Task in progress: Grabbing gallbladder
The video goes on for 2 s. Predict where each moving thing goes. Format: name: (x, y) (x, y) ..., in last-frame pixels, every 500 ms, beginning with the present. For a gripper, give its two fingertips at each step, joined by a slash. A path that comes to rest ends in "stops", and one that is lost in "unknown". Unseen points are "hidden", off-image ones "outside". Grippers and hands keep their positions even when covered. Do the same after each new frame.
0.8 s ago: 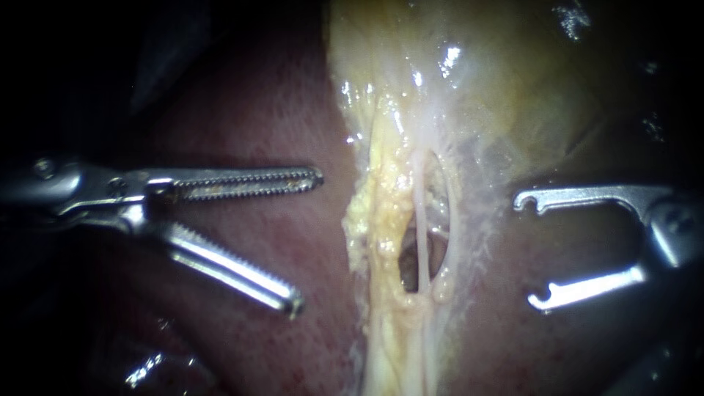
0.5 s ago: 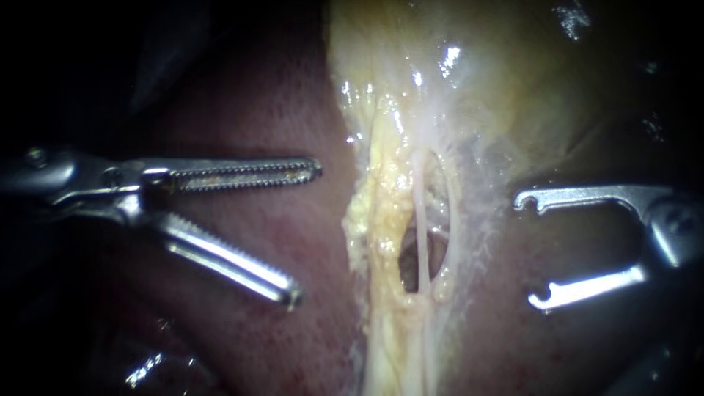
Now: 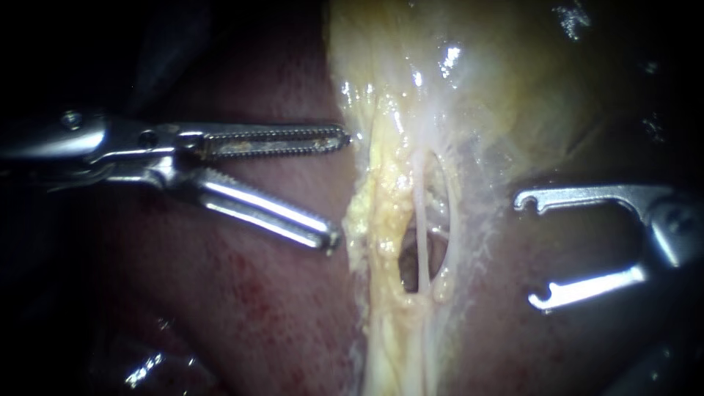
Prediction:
left gripper: (350, 137)/(336, 241) (363, 166)/(355, 242) (378, 192)/(375, 237) (387, 206)/(382, 222) (388, 210)/(383, 221)

